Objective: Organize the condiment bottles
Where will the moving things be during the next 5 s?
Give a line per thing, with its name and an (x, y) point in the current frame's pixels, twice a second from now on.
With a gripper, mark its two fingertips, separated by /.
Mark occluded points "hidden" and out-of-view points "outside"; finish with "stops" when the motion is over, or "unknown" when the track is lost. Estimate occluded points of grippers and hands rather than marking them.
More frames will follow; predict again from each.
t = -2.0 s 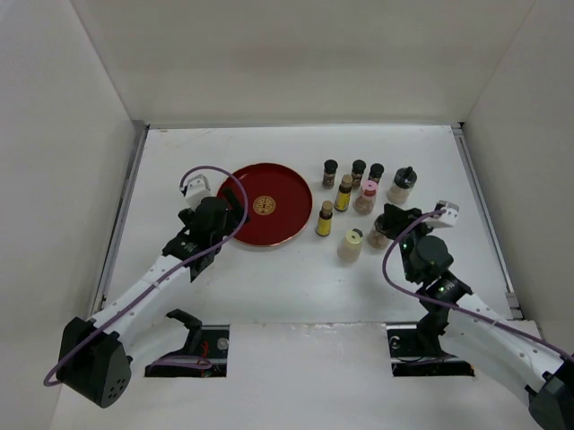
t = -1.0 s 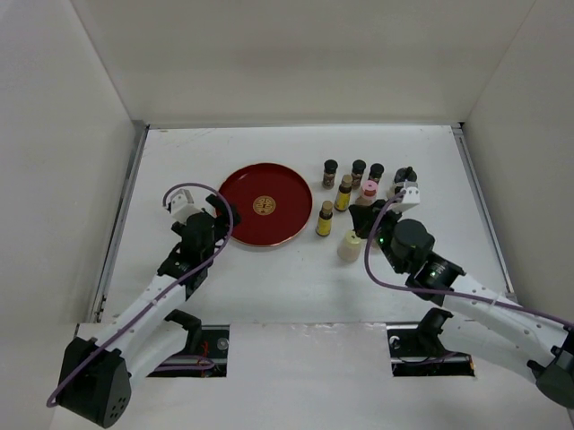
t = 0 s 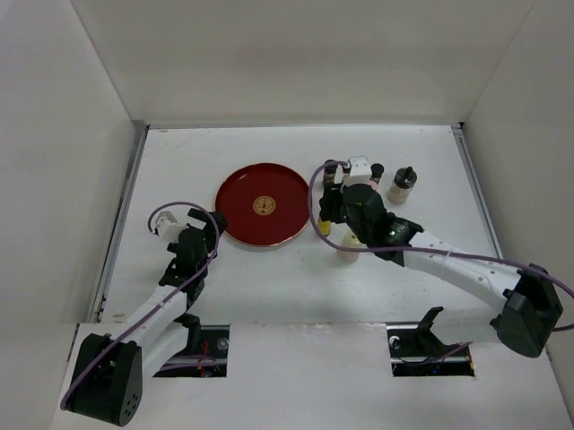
yellow-label bottle: (325, 219) (325, 219) (325, 219) (291, 181) (246, 186) (232, 189) (226, 190) stops
robot's left gripper: (204, 234)/(219, 212) (208, 234)/(224, 213) (202, 230)/(216, 209) (195, 235)/(205, 211) (195, 242)/(204, 217) (196, 244)/(206, 219) (197, 243)/(206, 219) (197, 242)/(207, 218) (200, 243)/(210, 219) stops
robot's right gripper: (320, 200)/(338, 198) (321, 204)/(334, 201) (321, 201)/(330, 199) (298, 159)/(308, 157) (230, 167)/(238, 164) (220, 172)/(228, 168) (214, 178)/(224, 172) (220, 174)/(239, 166) (331, 150)/(348, 151) (341, 168)/(358, 169) (341, 175)/(353, 175)

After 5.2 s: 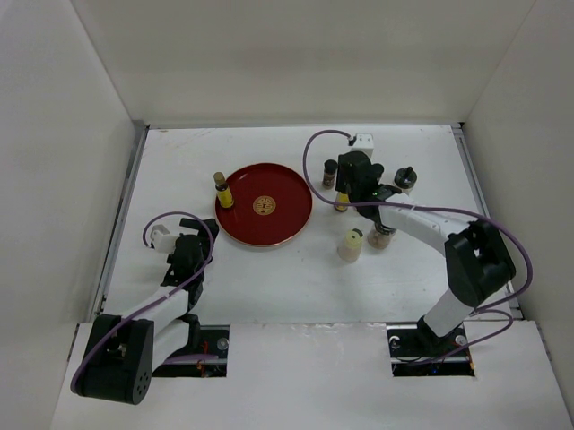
yellow-label bottle: (343, 193) (307, 180) (253, 180) (244, 175) stops
cream-capped shaker: (351, 245) (351, 245) (351, 245) (351, 245) (351, 245) (351, 245) (351, 245) (351, 245) (330, 224) (289, 188) (267, 171)
robot's right gripper: (342, 176)/(351, 176) (309, 160)/(319, 159) (249, 162)/(257, 160) (240, 154)/(249, 153) (235, 164)/(252, 161) (280, 146)/(298, 144) (346, 209)/(368, 208) (340, 231)/(363, 229) (337, 230)/(353, 228) (271, 176)/(286, 173) (262, 156)/(277, 154)

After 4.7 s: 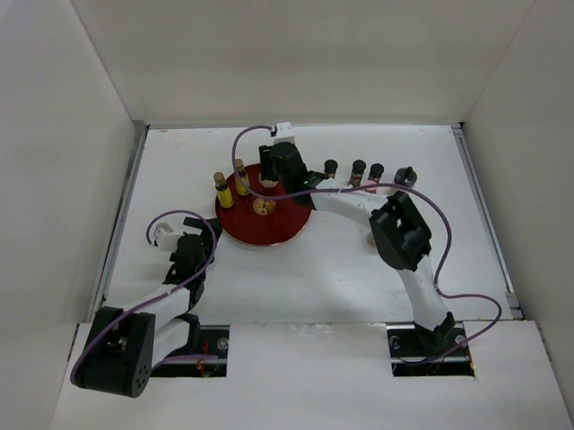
pink-capped shaker: (366, 197) (366, 197) (366, 197) (366, 197) (366, 197) (366, 197) (364, 196) (312, 164) (290, 171) (284, 176) (284, 176)
robot's right gripper: (263, 164)/(277, 161) (259, 159)/(273, 158) (255, 166)/(274, 165) (296, 153)/(301, 153) (355, 175)/(377, 178) (361, 184)/(382, 187) (361, 181)/(377, 182) (308, 149)/(323, 148) (283, 159)/(297, 158) (280, 163)/(295, 162) (276, 172)/(296, 169)

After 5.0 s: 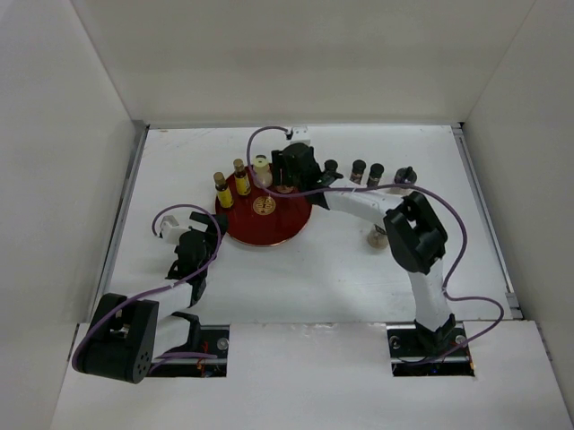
black-lidded jar of brown spice: (382, 232) hidden (382, 232) (368, 229) (291, 213) (249, 213) (240, 220) stops
robot's right gripper: (276, 172)/(296, 169) (341, 184)/(345, 184) (377, 216)/(404, 222) (376, 218)/(396, 222) (309, 195)/(329, 194) (235, 211)/(254, 203) (227, 214)/(250, 205) (278, 186)/(301, 183) (392, 172)/(416, 182) (395, 172)/(420, 181) (401, 180)/(420, 188)

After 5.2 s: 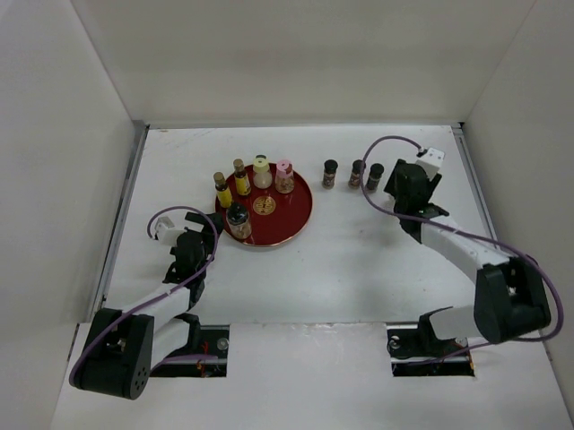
black-lidded jar of white powder: (400, 191) (312, 189) (262, 196) stops
small black-capped spice jar: (329, 174) (329, 174) (329, 174) (329, 174) (329, 174) (329, 174) (329, 174) (319, 174) (296, 184) (263, 220) (262, 221)
robot's right gripper: (397, 178)/(418, 186) (287, 183)/(309, 180) (254, 190)/(273, 184) (246, 186)/(272, 180) (285, 155)/(289, 155) (321, 159)/(343, 159) (321, 160)/(341, 160) (325, 164)/(338, 164) (279, 176)/(293, 173) (252, 212)/(265, 207) (252, 216)/(272, 208)

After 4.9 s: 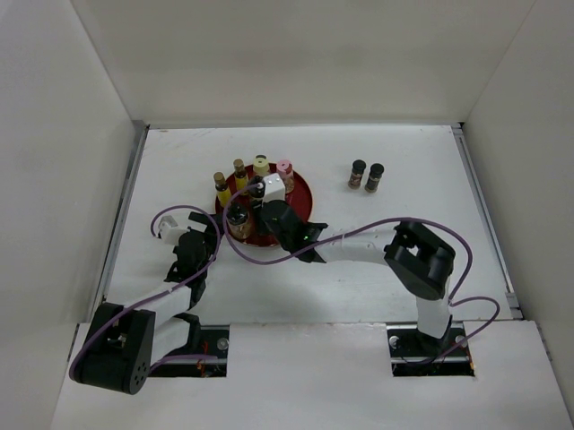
small black-capped spice jar: (374, 177) (374, 177) hidden hidden hidden (367, 179) (302, 199) (282, 210) stops
robot's right gripper: (254, 214)/(268, 209) (257, 214)/(283, 205) (348, 162)/(362, 165) (373, 158)/(393, 163) (373, 166)/(385, 168) (380, 163)/(394, 167) (291, 189)/(305, 187) (276, 201)/(288, 197) (272, 202)/(296, 196) (334, 167)/(341, 167) (351, 162)/(375, 165)

